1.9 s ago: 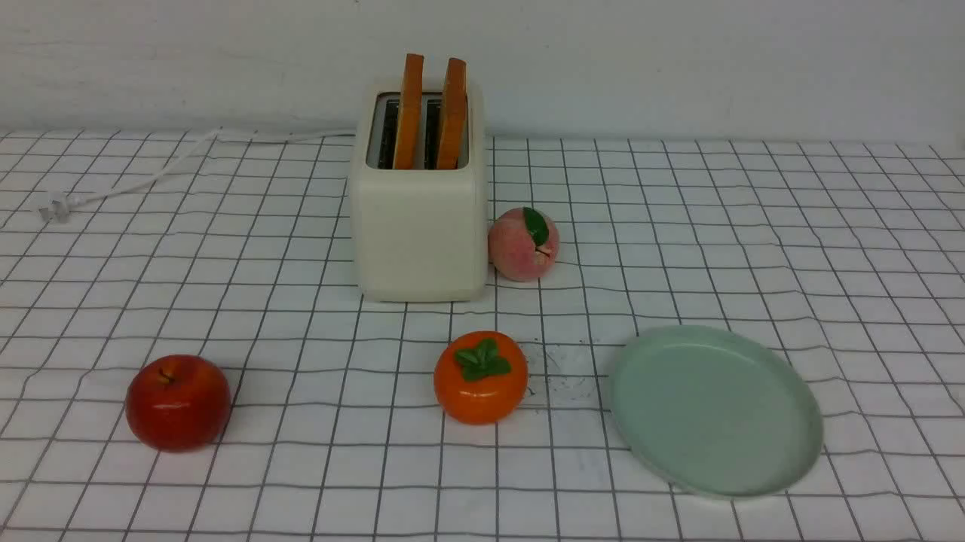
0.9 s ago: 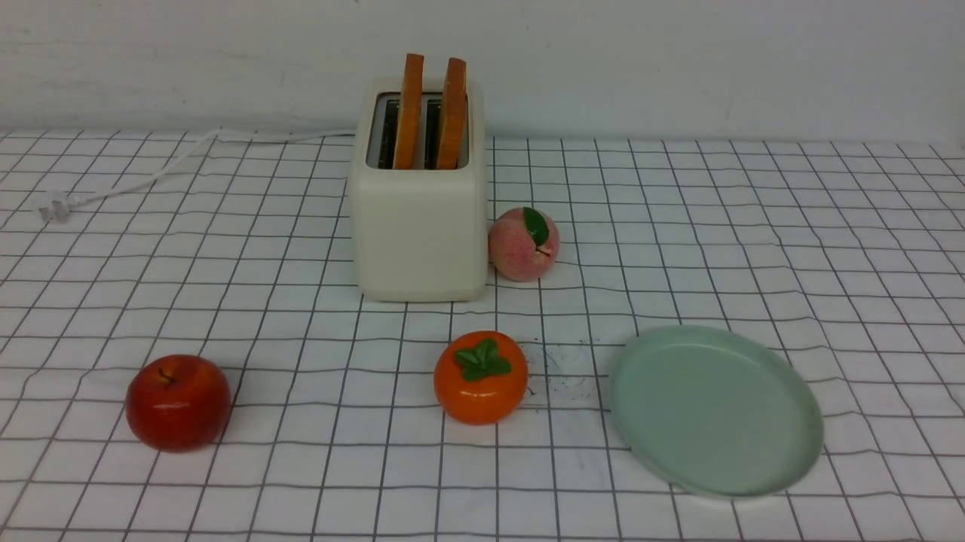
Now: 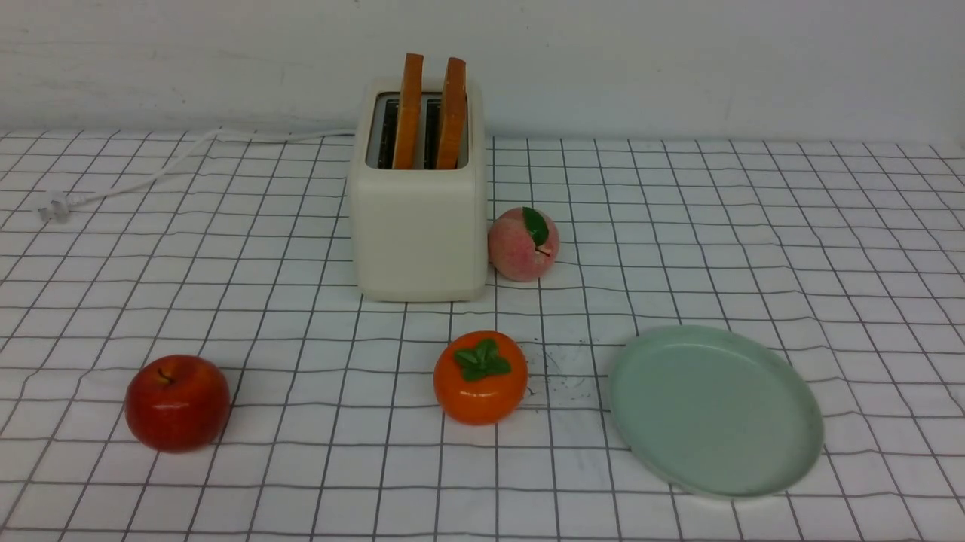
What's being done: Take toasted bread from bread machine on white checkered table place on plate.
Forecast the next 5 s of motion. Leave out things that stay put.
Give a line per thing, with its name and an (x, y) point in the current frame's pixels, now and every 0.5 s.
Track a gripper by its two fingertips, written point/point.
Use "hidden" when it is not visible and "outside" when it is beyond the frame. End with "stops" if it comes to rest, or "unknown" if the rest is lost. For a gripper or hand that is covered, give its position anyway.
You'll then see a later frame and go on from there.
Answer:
toasted bread slice: (409, 119) (409, 119) (409, 119) (409, 119) (409, 119) (409, 119) (493, 173) (577, 227) (662, 282) (758, 375) (739, 398)
robot's left gripper: outside outside (156, 282)/(156, 282) (349, 124)/(349, 124) (402, 77)/(449, 87) (404, 91)/(451, 95) (397, 110)/(429, 112) outside (658, 222)/(675, 225) (759, 337)/(774, 337) (730, 361)/(761, 362)

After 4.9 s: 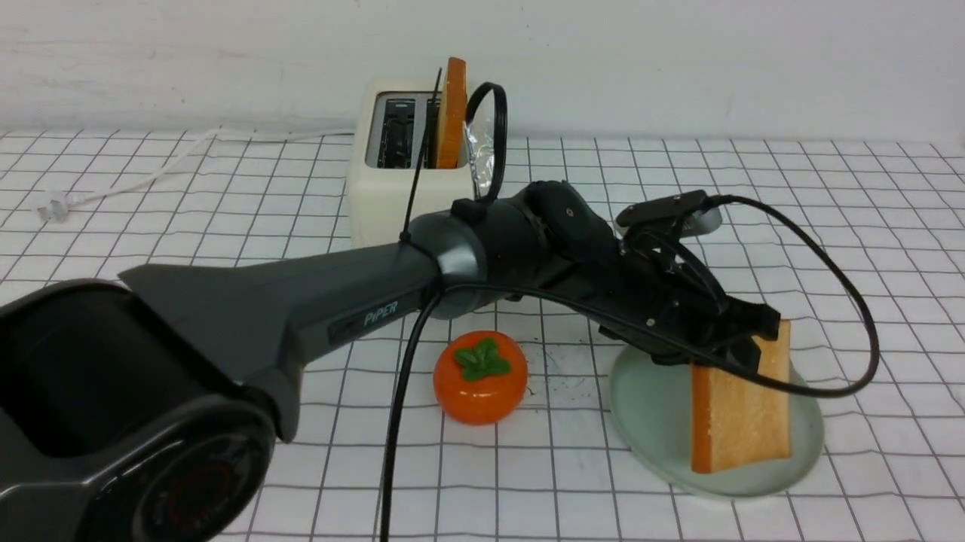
toasted bread slice: (742, 397) (728, 401) (714, 406) (700, 410) stops
toasted bread slice: (452, 120) (452, 120) (452, 120) (452, 120) (452, 120) (452, 120) (512, 146) (661, 211) (811, 276) (832, 328) (677, 357)
robot's left gripper: (738, 362)/(757, 362) (691, 305)/(766, 327) (713, 143)/(717, 145) (303, 121)/(303, 121) (9, 185)/(10, 185) (20, 135)/(20, 135) (19, 136)/(20, 136) (18, 141)/(18, 141) (22, 154)/(22, 154) (104, 224)/(105, 224) (137, 239)/(137, 239)
robot's right gripper: outside outside outside (754, 317)/(758, 315) (500, 144)/(524, 141) (410, 102)/(465, 97) (432, 112)/(464, 112) (438, 52)/(450, 52) (672, 9)/(687, 3) (811, 297)/(822, 298) (713, 303)/(719, 308)

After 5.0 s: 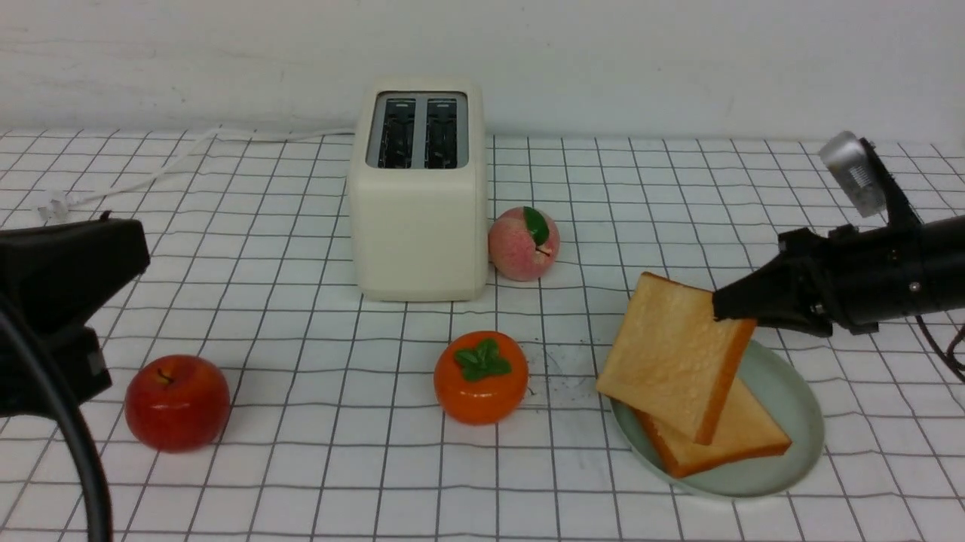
toasted bread slice: (677, 357) (683, 369) (689, 394) stops
robot's left gripper: (137, 239)/(137, 239) (141, 241)/(141, 241) (141, 241)/(142, 241) (33, 243)/(33, 243) (16, 445)/(16, 445) (33, 486)/(33, 486) (31, 487)/(31, 487) stops
robot's right gripper: (713, 303)/(719, 308) (728, 328)/(745, 336) (795, 286)/(819, 300) outside outside outside outside outside outside outside outside

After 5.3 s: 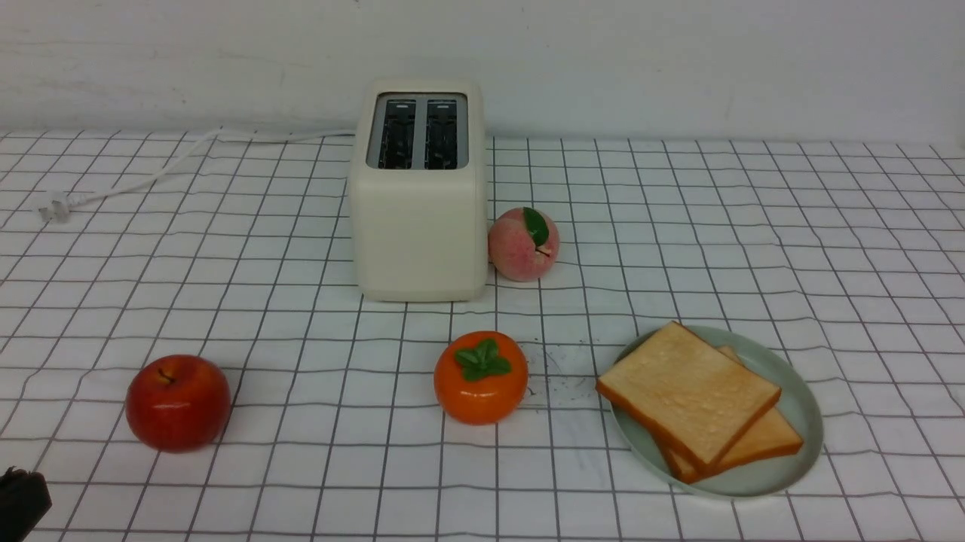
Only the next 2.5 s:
robot's left gripper: (26, 490)/(32, 491) (80, 518)/(80, 518) outside outside stops

